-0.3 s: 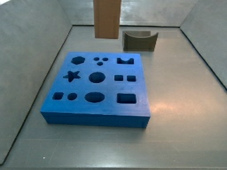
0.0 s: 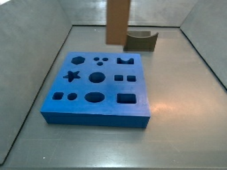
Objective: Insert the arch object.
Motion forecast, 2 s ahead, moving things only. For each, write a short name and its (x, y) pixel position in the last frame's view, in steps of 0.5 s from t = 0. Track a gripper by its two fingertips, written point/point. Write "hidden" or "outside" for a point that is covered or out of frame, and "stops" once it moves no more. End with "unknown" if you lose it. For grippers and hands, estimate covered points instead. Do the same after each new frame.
brown arch block: (118, 12) (125, 26) (129, 33) (129, 33) (128, 40)
robot gripper: outside (117, 20)/(140, 22) (119, 21)/(142, 22) (118, 21)/(141, 22) (117, 29)/(140, 30)

